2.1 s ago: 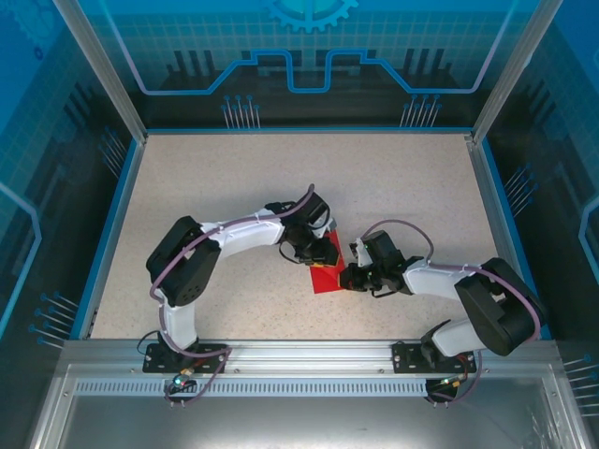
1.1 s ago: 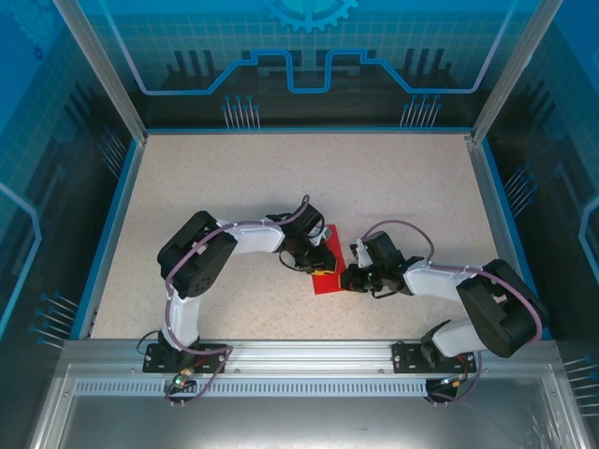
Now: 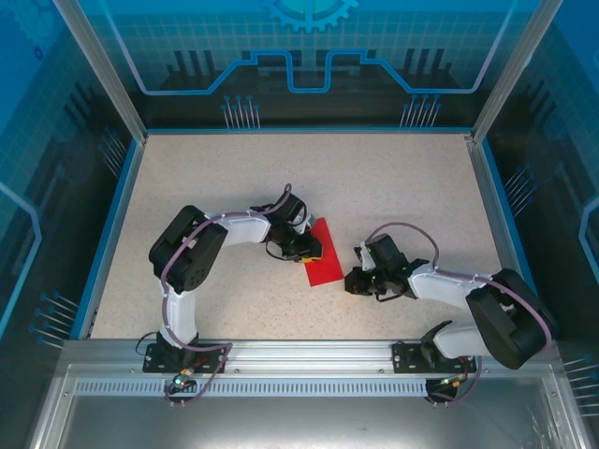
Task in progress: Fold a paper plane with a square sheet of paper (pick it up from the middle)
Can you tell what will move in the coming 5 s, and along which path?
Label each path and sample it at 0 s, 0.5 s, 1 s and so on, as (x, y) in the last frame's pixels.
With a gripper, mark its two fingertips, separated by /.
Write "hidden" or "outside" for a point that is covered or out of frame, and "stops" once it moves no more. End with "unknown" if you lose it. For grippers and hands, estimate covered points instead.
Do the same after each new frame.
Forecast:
robot's left gripper: (314, 259)/(319, 258) (314, 259)/(319, 258) (313, 259)/(319, 258) (310, 257)/(316, 256) (301, 252)/(307, 250) (294, 241)/(307, 238) (304, 269)/(319, 264) (315, 263)/(329, 257) (318, 261)/(326, 258) (320, 259)/(322, 258) (319, 247)/(319, 247)
robot's right gripper: (346, 286)/(346, 286) (335, 270)/(335, 270) (332, 271)/(332, 271) (334, 272)/(334, 272) (334, 272)/(334, 272) (336, 275)/(336, 275) (334, 265)/(335, 265) (335, 263)/(337, 264) (337, 264)/(338, 264) (338, 263)/(339, 263) (339, 253)/(347, 255)

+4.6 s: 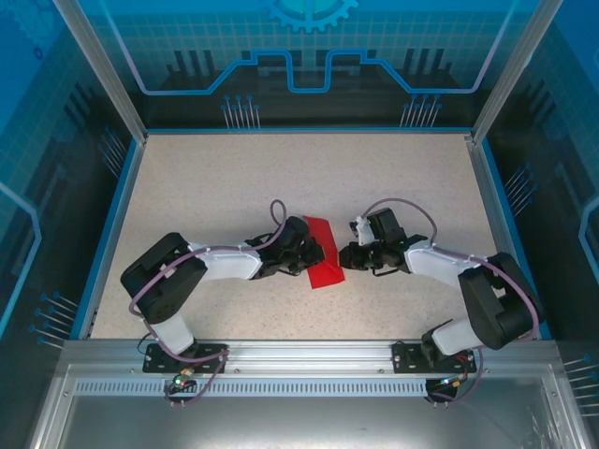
red paper sheet: (322, 253) (322, 243) (322, 234) (323, 230) (322, 231) (323, 228) (333, 232) (359, 220) (354, 233) (331, 259) (332, 259)
robot's left gripper: (321, 256)/(322, 256) (319, 244)/(319, 244) (318, 233)/(319, 232) (320, 231)/(321, 231) (318, 234)/(320, 232) (315, 234)/(319, 231) (306, 238)/(318, 231) (289, 222)/(305, 214) (263, 216)/(280, 205) (258, 219)/(274, 207) (262, 225)/(278, 213)
robot's right gripper: (339, 261)/(340, 261) (337, 251)/(346, 255) (330, 238)/(338, 246) (331, 233)/(336, 241) (334, 234)/(337, 238) (336, 237)/(337, 239) (344, 241)/(345, 241) (372, 235)/(372, 235) (363, 246)/(363, 246) (333, 274)/(335, 270) (316, 284)/(326, 275)

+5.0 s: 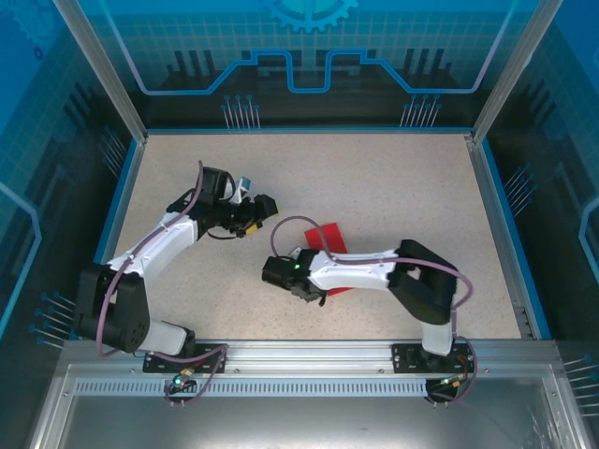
robot's left gripper: (262, 225)/(278, 213) (280, 231)/(296, 222) (315, 254)/(327, 250) (317, 260)/(328, 257) (311, 260)/(322, 259) (311, 260)/(322, 259) (315, 260)/(326, 258) (317, 258)/(329, 257) (319, 258)/(331, 257) stops
robot's right gripper: (316, 284)/(326, 275) (335, 266)/(347, 262) (349, 264)/(359, 264) (349, 266)/(359, 267) (348, 267)/(358, 268) (344, 271)/(352, 273) (348, 272)/(357, 274) (352, 272)/(355, 272) (353, 277)/(354, 277) (344, 271)/(346, 271) (338, 267)/(339, 268)

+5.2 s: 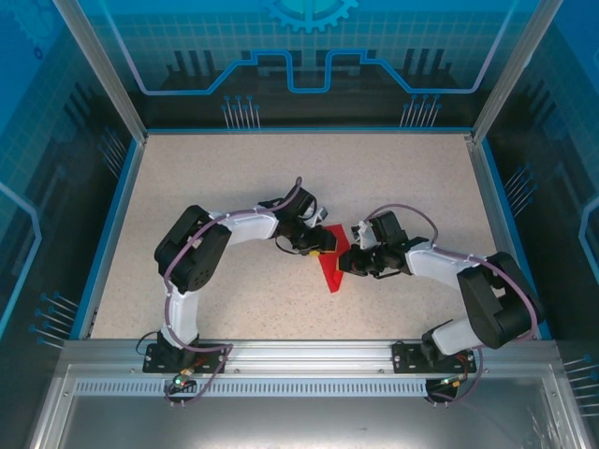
robot's left gripper: (323, 253)/(334, 251) (318, 243)/(329, 240) (319, 245)/(329, 243) (319, 246)/(329, 243) (320, 246)/(330, 243) (320, 246)/(330, 244) (321, 246)/(330, 244) (321, 247)/(331, 244) (321, 247)/(331, 244) (314, 246)/(326, 244) (307, 257)/(315, 254)
robot's right gripper: (337, 267)/(338, 267) (338, 263)/(339, 264) (337, 260)/(338, 261) (334, 260)/(336, 260) (332, 261)/(335, 262) (331, 261)/(334, 262) (330, 260)/(333, 261) stops

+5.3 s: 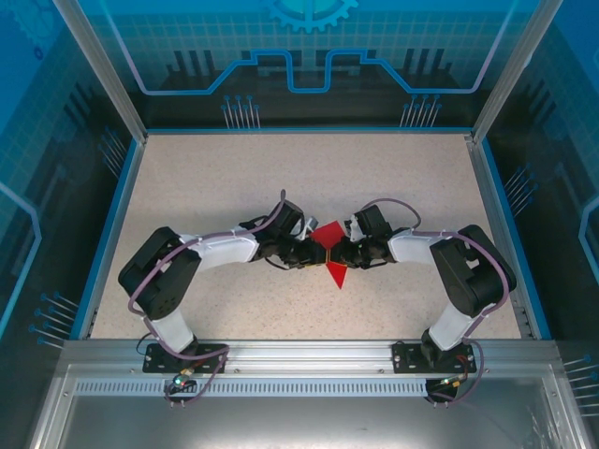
robot's left gripper: (320, 263)/(326, 262) (326, 265)/(329, 264) (329, 261)/(333, 261) (329, 260)/(332, 259) (322, 256)/(325, 255) (327, 256)/(330, 255) (328, 260)/(331, 259) (327, 260)/(330, 259) (330, 252)/(332, 252) (331, 259)/(332, 259) (330, 266)/(331, 266)

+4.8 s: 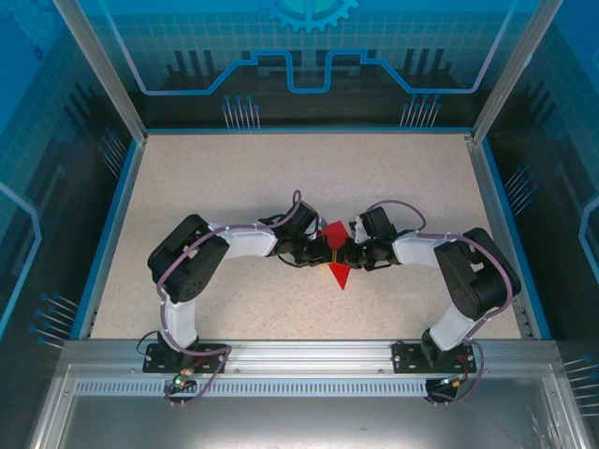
robot's right gripper: (337, 261)/(337, 261) (338, 262)/(338, 262) (338, 261)/(338, 261) (342, 272)/(342, 272) (341, 278)/(341, 278) (340, 278)/(340, 278) (344, 263)/(344, 263) (347, 252)/(347, 252) (351, 254)/(351, 254) stops

